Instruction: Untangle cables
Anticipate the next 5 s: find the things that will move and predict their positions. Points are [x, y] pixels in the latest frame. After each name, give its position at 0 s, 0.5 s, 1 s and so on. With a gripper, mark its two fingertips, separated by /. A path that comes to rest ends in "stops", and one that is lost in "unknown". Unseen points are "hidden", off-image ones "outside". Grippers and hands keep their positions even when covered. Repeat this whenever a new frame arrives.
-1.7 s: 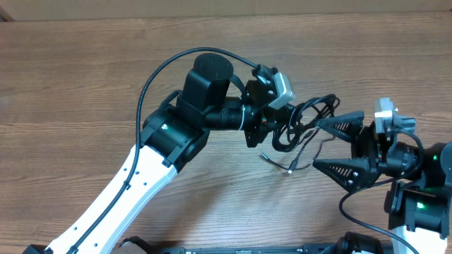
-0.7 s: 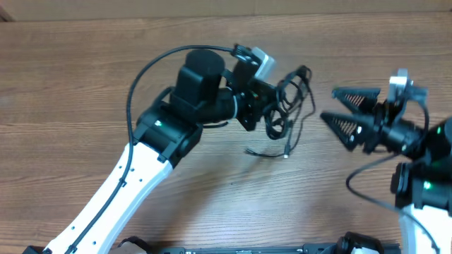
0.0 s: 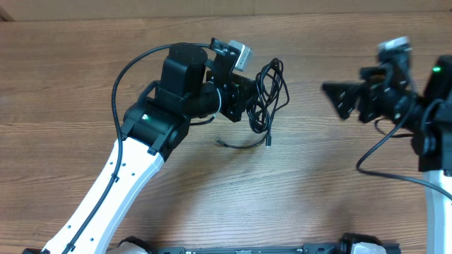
tangled black cables: [265, 103] [271, 108] [278, 113] [280, 116] [278, 116] [264, 114] [252, 105] [240, 96] [238, 97] [254, 114] [259, 120]
robot's left gripper: [262, 88]/[263, 88] [269, 95]/[269, 95] [279, 100]/[279, 101] [280, 100]/[280, 101] [275, 92]/[275, 92] [267, 84]/[268, 84] [240, 79]/[240, 79] [215, 66]/[216, 66] [236, 83]/[236, 83] [267, 99]/[267, 99] [273, 98]/[273, 98]
robot's right gripper: [323, 88]/[355, 73] [278, 145]/[291, 102] [272, 150]/[280, 105] [270, 151]/[273, 117] [268, 158]/[268, 123] [256, 170]/[253, 137] [255, 167]/[253, 146] [255, 185]/[251, 158] [246, 155]/[259, 114] [244, 145]/[260, 108] [252, 127]/[252, 127]

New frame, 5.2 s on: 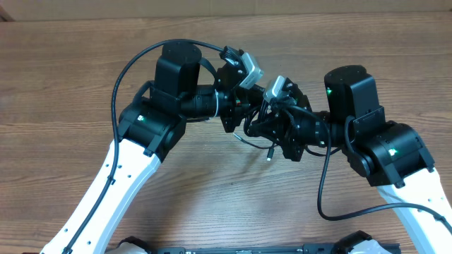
tangled black cables: [258, 121] [254, 118] [243, 115] [238, 109] [247, 116] [255, 118] [267, 117] [274, 118] [272, 122] [274, 126] [280, 119]
robot's left gripper: [273, 97]/[273, 98] [253, 93]/[253, 94] [236, 94]/[236, 94] [235, 91]/[235, 91] [247, 97]/[247, 97] [249, 98]/[250, 98] [261, 110]/[261, 110] [272, 120]/[272, 120] [265, 120]/[265, 120] [265, 115]/[265, 115] [249, 110]/[249, 110]
robot's right gripper: [252, 127]/[252, 127] [251, 125]/[251, 125] [267, 115]/[267, 115] [273, 117]/[288, 103] [265, 119]/[281, 105] [258, 120]/[276, 104] [280, 92]/[304, 89] [277, 96]/[299, 90] [272, 105]/[294, 94] [277, 104]/[277, 104] [292, 92]/[292, 92]

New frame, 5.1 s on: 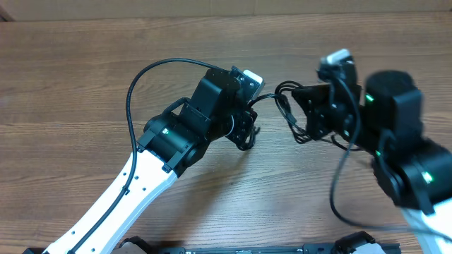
tangled black cables: [281, 118] [292, 116] [304, 113] [308, 111] [292, 104] [259, 103] [214, 108] [228, 103] [242, 98] [249, 97] [247, 100]
robot's left gripper: [249, 110]/[249, 110] [248, 111]/[248, 111] [241, 111]/[241, 111] [230, 108]/[230, 108] [207, 98]/[207, 99] [197, 96]/[197, 96] [204, 90]/[204, 90] [218, 94]/[218, 94] [230, 83]/[230, 83] [241, 76]/[241, 76] [242, 80]/[242, 80]
robot's right gripper: [298, 92]/[298, 92] [332, 89]/[332, 89] [352, 85]/[352, 85] [373, 96]/[373, 96] [384, 106]/[384, 106] [388, 111]/[395, 114] [373, 108]/[421, 130] [314, 108]/[358, 106] [269, 123]/[299, 103] [256, 112]/[279, 94] [251, 111]/[273, 96]

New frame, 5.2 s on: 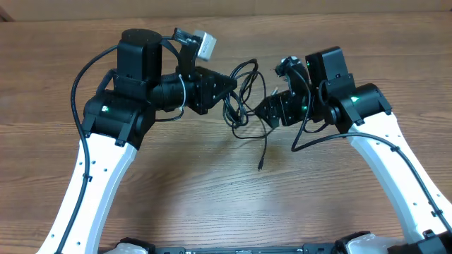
tangled black cables: [244, 102] [246, 119] [254, 126] [259, 132] [256, 133] [257, 134] [261, 134] [259, 130] [257, 127] [256, 127] [255, 137]
robot's left gripper: [236, 83]/[236, 84] [238, 105]/[238, 105] [250, 114]/[250, 114] [247, 111]/[247, 111] [245, 117]/[245, 117] [247, 114]/[247, 114] [252, 115]/[252, 115] [243, 124]/[243, 125] [240, 130]/[240, 130] [237, 132]/[237, 132] [236, 131]/[236, 131]
robot's right gripper: [259, 111]/[285, 102] [269, 90]/[296, 95] [265, 96]/[287, 107] [273, 100]/[297, 113] [288, 109]/[321, 105] [276, 137]/[292, 114] [281, 130]/[281, 130] [272, 115]/[272, 115] [265, 79]/[265, 79] [304, 51]/[304, 51] [354, 87]/[354, 87]

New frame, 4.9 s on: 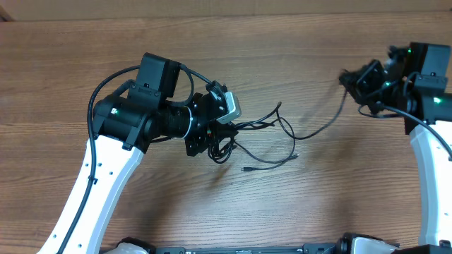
tangled black cables: [255, 137] [255, 135] [242, 111] [228, 103] [226, 112] [228, 115] [230, 116] [230, 116] [226, 118] [221, 119] [219, 121]
robot's left gripper: [236, 131]/[236, 132] [238, 115]/[238, 116] [220, 78]/[220, 78] [212, 79]/[212, 79] [208, 91]/[208, 91] [214, 95]/[214, 94] [198, 105]/[219, 90] [200, 103]/[213, 102] [208, 96]/[223, 97] [217, 99]/[217, 99] [206, 102]/[206, 102]
robot's right gripper: [344, 82]/[344, 82] [347, 89]/[369, 118] [309, 97]/[332, 105] [249, 121]/[265, 102] [236, 124]/[247, 101] [239, 111]/[241, 107] [246, 106]/[246, 106] [245, 105]/[245, 105] [234, 109]/[235, 109] [229, 111]/[230, 110] [230, 118]/[247, 98]

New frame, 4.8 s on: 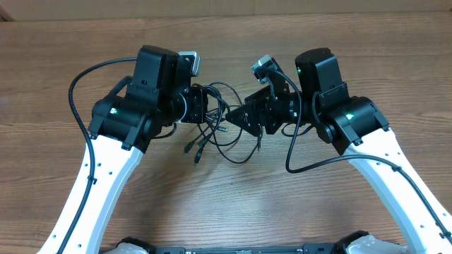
tangled black cables: [217, 120] [221, 123] [218, 125] [213, 123] [223, 124] [218, 126] [214, 124] [221, 124] [217, 123] [217, 123] [225, 125]
robot's left gripper: [206, 101]/[207, 101] [218, 108]/[219, 108] [212, 110]/[213, 110] [182, 106]/[183, 106] [227, 107]/[228, 107] [187, 110]/[187, 109] [198, 105]/[198, 105] [223, 106]/[224, 106] [197, 105]/[197, 105] [207, 105]/[207, 105] [220, 106]/[220, 106]
robot's right gripper: [229, 117]/[245, 102] [230, 117]/[240, 100] [235, 110]/[235, 110] [232, 118]/[241, 104] [237, 111]/[238, 110] [237, 112]/[237, 112] [230, 123]/[244, 100] [238, 110]/[238, 109] [238, 111]/[238, 111] [234, 117]/[245, 100] [241, 107]/[241, 107]

